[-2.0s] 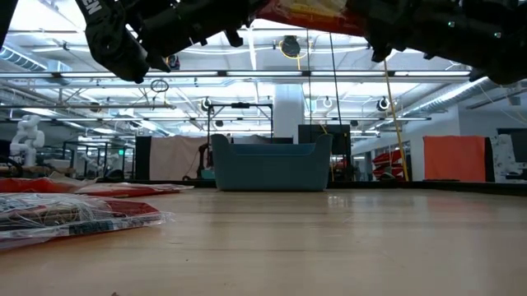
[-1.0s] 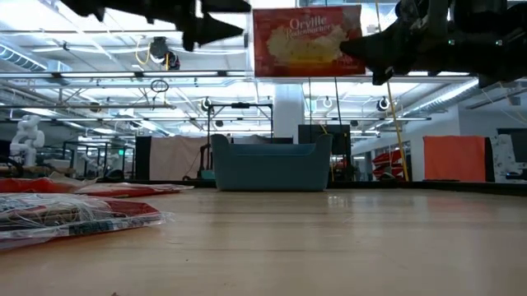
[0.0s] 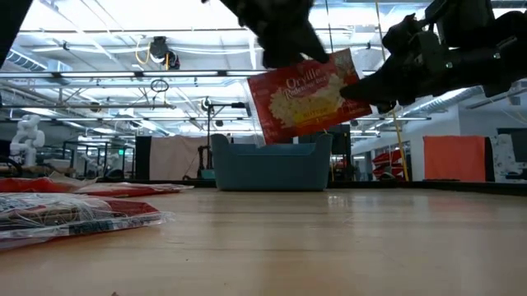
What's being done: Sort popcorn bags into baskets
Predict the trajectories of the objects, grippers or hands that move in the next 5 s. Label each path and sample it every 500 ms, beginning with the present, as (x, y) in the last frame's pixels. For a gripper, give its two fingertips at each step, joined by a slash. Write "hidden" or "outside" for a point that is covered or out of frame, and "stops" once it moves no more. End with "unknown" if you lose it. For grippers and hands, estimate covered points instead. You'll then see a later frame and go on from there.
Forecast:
red popcorn bag: (308, 96) (308, 101) (302, 99) (283, 89) (267, 70) (257, 73) (256, 116) (254, 140) (262, 152) (265, 155) hidden
robot's left gripper: (315, 77)/(325, 61) (313, 84)/(318, 77) (309, 86)/(310, 85) (286, 85)/(286, 85) (266, 48)/(266, 48) (255, 61)/(256, 61) (261, 111)/(261, 111) (257, 132)/(257, 131) (264, 129)/(264, 129) (272, 132)/(271, 132) (268, 157)/(268, 158)
robot's right gripper: (340, 92)/(340, 93) (340, 97)/(340, 97) (340, 99)/(340, 99) (340, 85)/(339, 90) (346, 89)/(341, 96) (347, 90)/(342, 97) (355, 104)/(350, 110) stops

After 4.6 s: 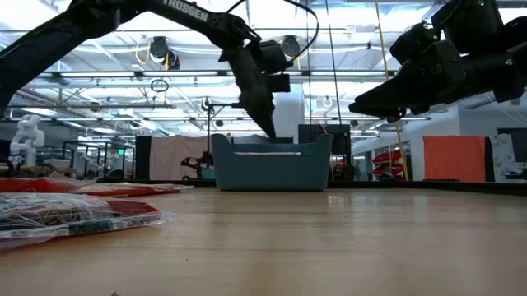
red popcorn bag: (136, 189) (136, 189) (136, 189) (136, 189) (136, 189) (136, 189) (136, 189) (150, 189) (167, 190) (179, 190) (179, 190)
robot's left gripper: (274, 138)/(273, 138) (267, 156)/(267, 157) (264, 155)/(264, 156) (259, 126)/(259, 126) (234, 111)/(234, 111) (173, 145)/(173, 145) (166, 150)/(165, 155) (141, 171)/(139, 179) (154, 189)/(156, 191) (202, 135)/(198, 131) (165, 158)/(168, 160)
robot's right gripper: (355, 101)/(350, 107) (355, 101)/(350, 107) (355, 101)/(350, 107) (355, 103)/(350, 109) (362, 108)/(355, 114) (365, 106)/(358, 114) (371, 103)/(363, 112) stops

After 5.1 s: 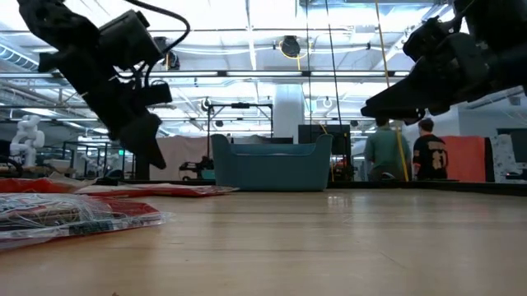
red popcorn bag: (179, 190) (207, 192) (224, 196) (221, 195) (220, 194) (219, 176) (221, 150) (233, 134) (246, 117) (254, 110) (254, 111)
robot's left gripper: (162, 166)/(165, 168) (194, 195)/(196, 197) (212, 174)/(209, 175) (191, 167)/(187, 168) (186, 197)/(183, 198) (192, 176)/(189, 177) (201, 97)/(203, 93) (213, 102)/(221, 84) (237, 91)/(237, 82) (238, 91)/(238, 89) (238, 91)/(238, 89)
robot's right gripper: (367, 103)/(363, 110) (349, 102)/(346, 110) (287, 150)/(293, 152) (259, 186)/(268, 193) (241, 195)/(248, 202) (238, 187)/(239, 188) (255, 136)/(256, 136) (275, 94)/(275, 94) (275, 93)/(275, 93) (280, 80)/(281, 86) (275, 73)/(274, 81)

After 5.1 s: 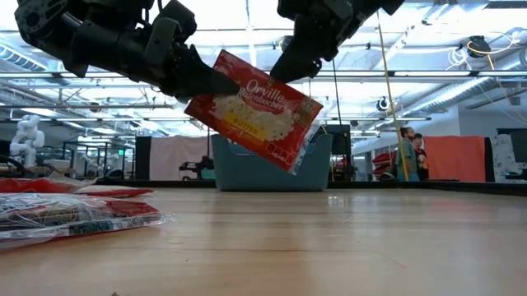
red popcorn bag: (254, 111) (254, 111) (267, 114) (268, 89) (266, 85) (265, 93) (263, 102) (265, 118) (266, 134) (263, 145) (265, 153)
robot's left gripper: (238, 90)/(238, 89) (239, 89)/(239, 88) (228, 79)/(233, 70) (203, 89)/(214, 79) (206, 94)/(214, 87) (207, 94)/(214, 87) (208, 93)/(215, 86) stops
robot's right gripper: (273, 77)/(272, 84) (269, 110)/(268, 112) (281, 114)/(280, 114) (278, 89)/(278, 89) (275, 77)/(275, 77) (276, 100)/(275, 100) (272, 103)/(272, 103) (275, 118)/(275, 118) (272, 126)/(271, 126) (267, 133)/(267, 132) (264, 119)/(265, 118)

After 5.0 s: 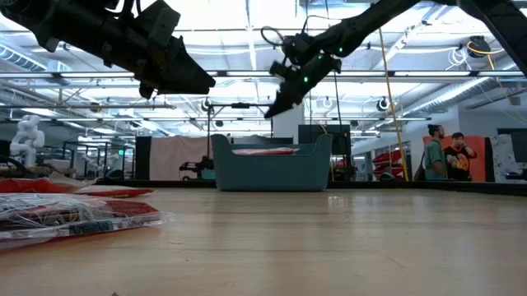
robot's left gripper: (210, 91)/(216, 84) (210, 93)/(215, 86) (210, 92)/(215, 85) (210, 92)/(215, 85) (210, 91)/(215, 84) (209, 92)/(215, 85) (209, 92)/(215, 85) (209, 92)/(215, 85) (209, 91)/(214, 83) (180, 109)/(184, 104) (105, 150)/(109, 146)
robot's right gripper: (264, 119)/(265, 118) (269, 143)/(268, 144) (275, 150)/(275, 150) (260, 140)/(260, 140) (267, 158)/(267, 158) (263, 141)/(263, 141) (271, 148)/(271, 148) (272, 155)/(272, 155) (270, 146)/(270, 146) (299, 104)/(299, 104) (330, 104)/(329, 104)

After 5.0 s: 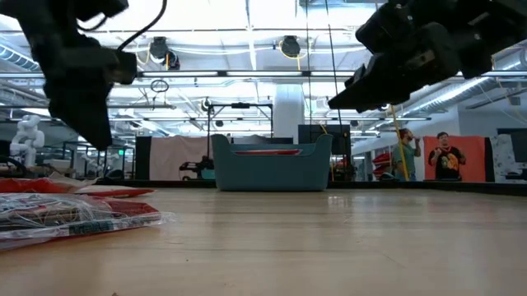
red popcorn bag: (35, 187) (35, 187) (35, 187) (40, 188) (60, 193) (62, 193) (62, 193) (62, 193) (60, 185) (70, 188) (72, 189)
red popcorn bag in clear wrapper: (72, 219) (72, 219) (72, 219) (72, 219) (48, 220) (48, 220) (48, 220) (48, 220) (48, 220) (37, 226) (35, 228)
robot's left gripper: (105, 150)/(109, 146) (46, 150)/(22, 135) outside outside outside (17, 150)/outside (33, 133)/(31, 120) (0, 178)/outside outside outside outside
robot's right gripper: (330, 104)/(329, 104) (327, 116)/(327, 116) (248, 127)/(248, 127) (144, 113)/(151, 124) (118, 157)/(144, 187) (128, 167)/(152, 189) (156, 90)/(170, 109) (195, 93)/(200, 116) (207, 89)/(208, 113) stops

